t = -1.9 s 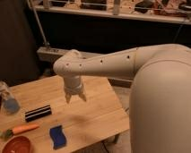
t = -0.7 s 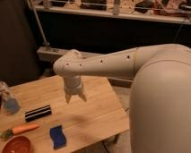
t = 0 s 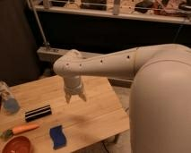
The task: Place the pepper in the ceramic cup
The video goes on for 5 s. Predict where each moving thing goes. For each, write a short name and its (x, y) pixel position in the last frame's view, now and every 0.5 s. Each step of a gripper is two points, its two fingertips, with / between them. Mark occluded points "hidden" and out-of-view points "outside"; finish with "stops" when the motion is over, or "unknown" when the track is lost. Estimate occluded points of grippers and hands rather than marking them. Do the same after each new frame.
robot's right gripper: (68, 98)/(87, 96) (68, 98)/(87, 96) (68, 98)/(87, 96) (68, 98)/(87, 94) (64, 100)/(79, 89) (56, 107)/(65, 90) (50, 112)/(56, 95) (42, 117)/(49, 99) (42, 117)/(48, 99) (27, 118)/(30, 100) (13, 122)/(14, 102)

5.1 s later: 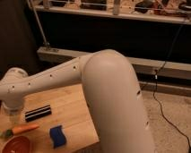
robot's right gripper: (12, 123)/(11, 103) (8, 129)/(5, 109) (6, 135)/(3, 115) (7, 138)/(5, 119) (9, 138)/(7, 120) (9, 134)/(7, 116) (10, 133)/(8, 115) (8, 132)/(5, 114) (9, 132)/(7, 115) (10, 135)/(8, 117) (7, 140)/(4, 122)

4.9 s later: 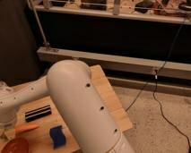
orange toy carrot: (20, 130) (20, 130) (20, 130) (20, 131) (20, 129) (17, 122) (14, 106) (11, 95) (7, 94) (5, 98) (4, 100)
robot's right gripper: (7, 140)/(4, 122) (8, 139)/(5, 122) (12, 139)/(9, 122) (13, 137)/(11, 126) (12, 130)/(11, 129) (5, 119)/(5, 118) (3, 101)/(3, 100) (0, 87)/(1, 86) outside outside outside

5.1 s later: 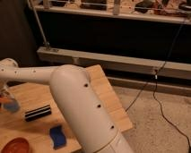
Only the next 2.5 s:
orange toy carrot: (4, 100) (4, 102) (5, 104) (5, 104) stops

